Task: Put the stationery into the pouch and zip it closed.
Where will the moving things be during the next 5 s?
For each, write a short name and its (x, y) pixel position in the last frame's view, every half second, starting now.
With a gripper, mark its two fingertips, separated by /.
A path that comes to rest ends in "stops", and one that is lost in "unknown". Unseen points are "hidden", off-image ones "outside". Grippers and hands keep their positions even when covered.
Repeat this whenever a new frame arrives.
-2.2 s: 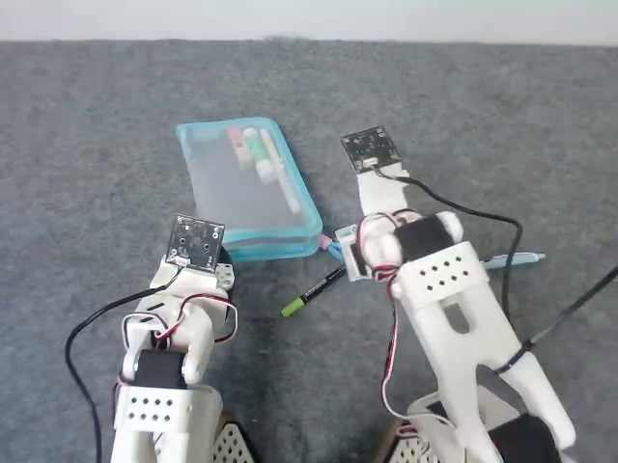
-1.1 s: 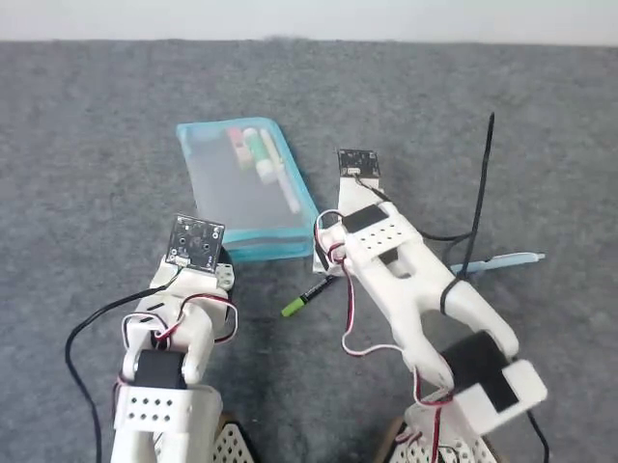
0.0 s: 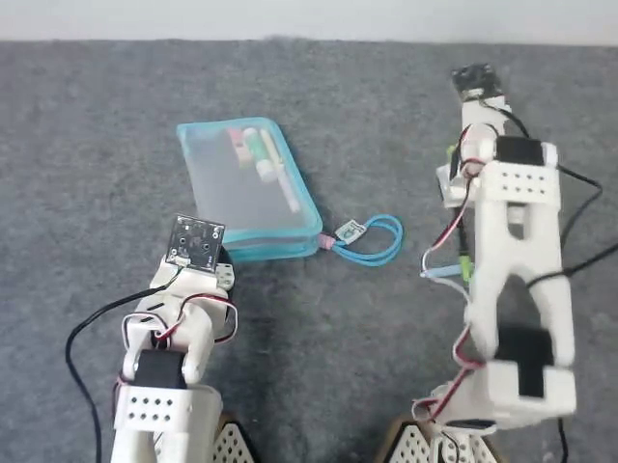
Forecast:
green and black marker: (460, 214) (470, 234) (468, 239) (465, 243) hidden hidden (465, 243) hidden hidden hidden hidden
light blue pen: (483, 265) (483, 265) (483, 265) (483, 265) hidden hidden (422, 230) (426, 237) (429, 241) (427, 242) (397, 259)
right gripper: (455, 202)/(464, 201) (468, 239)/(480, 231) (459, 255)/(479, 242) (449, 270)/(478, 253) (458, 273)/(469, 257) (440, 255)/(451, 243) (423, 236)/(432, 229) (424, 243)/(433, 238) (431, 253)/(440, 248) (429, 255)/(438, 250) (406, 274)/(414, 269)

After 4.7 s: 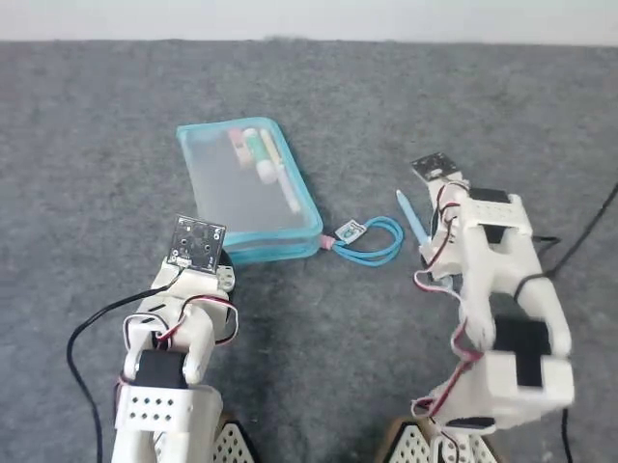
translucent blue zipper pouch: (249, 189) (249, 187) (248, 186) (248, 186) (248, 186) (227, 182) (205, 178) (214, 181) (230, 186) (246, 188) (246, 188)
light blue pen: (425, 242) (379, 270) (347, 291) (339, 287) (318, 254) (283, 224) (248, 195) (246, 187) (252, 185) (268, 193) (268, 193)
left gripper: (210, 240)/(218, 242) (208, 237)/(217, 238) (208, 235)/(216, 236) (208, 235)/(216, 236) (208, 235)/(216, 236) (207, 233)/(216, 233) (207, 230)/(215, 230) (208, 233)/(217, 234) (210, 237)/(218, 239) (224, 237)/(233, 239) (224, 237)/(233, 239)
right gripper: (427, 256)/(436, 251) (392, 286)/(399, 280) (365, 309)/(372, 302) (359, 305)/(366, 298) (323, 262)/(329, 256) (286, 231)/(292, 224) (249, 200)/(255, 192) (313, 201)/(325, 190) (402, 210)/(423, 195) (365, 239)/(388, 223) (333, 235)/(355, 218)

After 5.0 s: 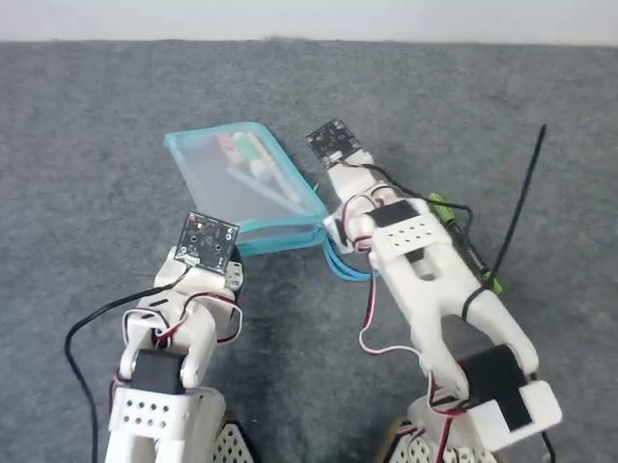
green and black marker: (465, 243) (465, 243) (465, 243) (465, 243) (465, 243) (465, 243) (465, 243) (465, 243) (471, 243) (445, 243) (350, 266)
right gripper: (333, 235)/(355, 218) (301, 243)/(325, 224) (299, 244)/(323, 225) (332, 237)/(354, 221) (323, 238)/(344, 222) (407, 237)/(430, 220) (475, 258)/(497, 243) (477, 266)/(492, 256) (483, 269)/(493, 262) (464, 271)/(473, 264) (383, 296)/(390, 288)

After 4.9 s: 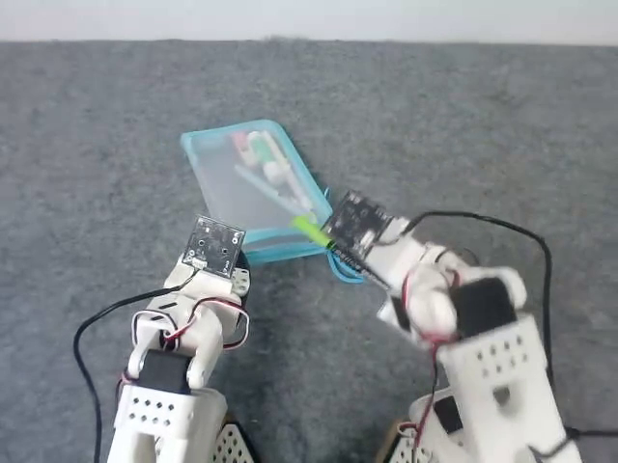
translucent blue zipper pouch: (256, 192) (256, 192) (249, 190) (245, 188) (250, 189) (250, 189) (250, 189) (257, 187) (271, 191) (274, 196) (272, 198)
green and black marker: (353, 262) (334, 281) (296, 240) (265, 208) (265, 208) (264, 208) (261, 206) (258, 193) (257, 180) stops
light blue pen: (275, 195) (275, 195) (267, 192) (262, 189) (267, 191) (267, 191) (266, 191) (270, 188) (276, 191) (275, 196) (273, 196)
left gripper: (231, 244)/(239, 246) (231, 244)/(239, 246) (229, 243)/(237, 245) (228, 242)/(236, 244) (231, 243)/(239, 245) (231, 243)/(239, 245) (231, 243)/(239, 245) (228, 242)/(237, 244) (220, 239)/(229, 241) (211, 238)/(220, 240) (210, 240)/(218, 242)
right gripper: (387, 293)/(394, 286) (367, 306)/(373, 298) (320, 263)/(327, 255) (286, 228)/(297, 217) (304, 232)/(330, 206) (318, 257)/(350, 214) (308, 248)/(337, 202) (307, 225)/(324, 198) (317, 224)/(324, 216) (323, 242)/(333, 232) (336, 248)/(352, 233)

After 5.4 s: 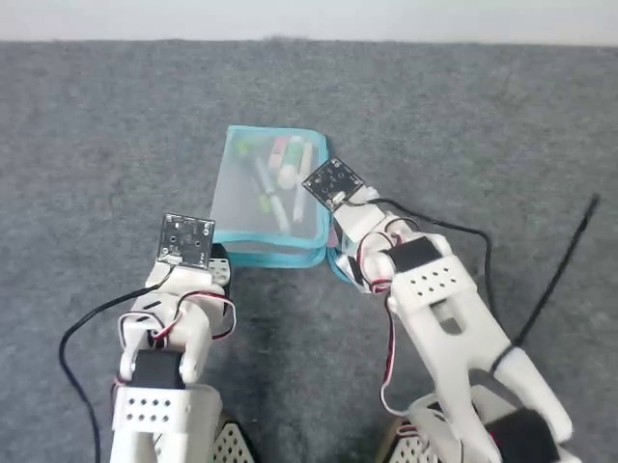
translucent blue zipper pouch: (270, 197) (269, 198) (263, 194) (256, 191) (255, 191) (273, 201) (273, 212) (268, 215) (263, 214) (261, 210) (284, 219)
green and black marker: (255, 179) (254, 179) (244, 177) (235, 174) (233, 173) (259, 179) (267, 187) (264, 189) (258, 188) (251, 183) (284, 193)
light blue pen: (272, 196) (271, 196) (265, 192) (259, 188) (258, 188) (276, 198) (279, 209) (276, 209) (271, 206) (267, 204) (292, 216)
left gripper: (210, 240)/(218, 242) (209, 240)/(217, 242) (208, 240)/(222, 240) (206, 240)/(226, 239) (209, 240)/(230, 238) (220, 239)/(229, 241) (202, 242)/(211, 244) (196, 244)/(205, 246) (194, 245)/(203, 247) (194, 245)/(203, 247) (204, 242)/(213, 244)
right gripper: (334, 254)/(355, 234) (321, 257)/(379, 208) (321, 249)/(361, 215) (322, 241)/(344, 221) (323, 240)/(331, 232) (328, 263)/(336, 255) (324, 300)/(331, 292) (311, 302)/(322, 288) (295, 293)/(312, 272) (300, 277)/(309, 268) (291, 292)/(298, 283)

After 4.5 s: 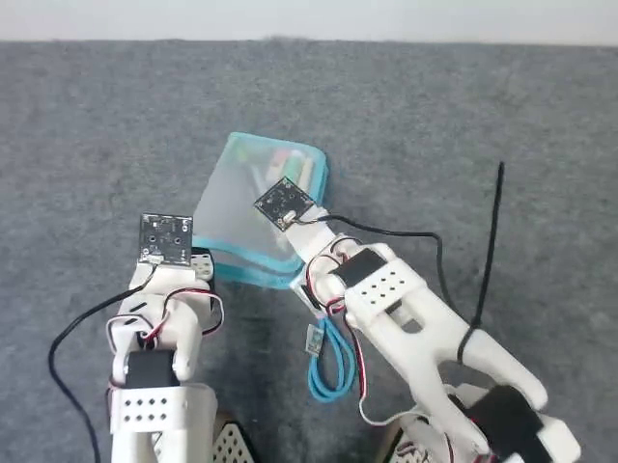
translucent blue zipper pouch: (261, 210) (284, 219) (301, 226) (297, 218) (286, 205) (286, 205) (285, 205) (285, 196) (294, 166) (304, 169) (298, 193)
green and black marker: (251, 183) (284, 193) (306, 201) (298, 199) (278, 190) (278, 190) (278, 190) (276, 189) hidden hidden hidden
light blue pen: (267, 204) (292, 216) (308, 226) (302, 219) (291, 205) (291, 205) (290, 205) (289, 204) hidden hidden hidden
left gripper: (194, 245)/(203, 247) (204, 242)/(213, 244) (210, 240)/(219, 242) (210, 240)/(219, 242) (211, 241)/(220, 242) (212, 241)/(220, 243) (212, 242)/(221, 244) (207, 239)/(222, 240) (197, 229)/(242, 227) (225, 233)/(281, 241) (246, 242)/(291, 253)
right gripper: (300, 277)/(309, 268) (291, 292)/(298, 283) (280, 304)/(285, 295) (281, 306)/(292, 277) (295, 298)/(317, 240) (298, 291)/(324, 235) (298, 283)/(326, 230) (297, 255)/(315, 222) (312, 204)/(319, 197) (317, 207)/(325, 199) (310, 241)/(317, 233)

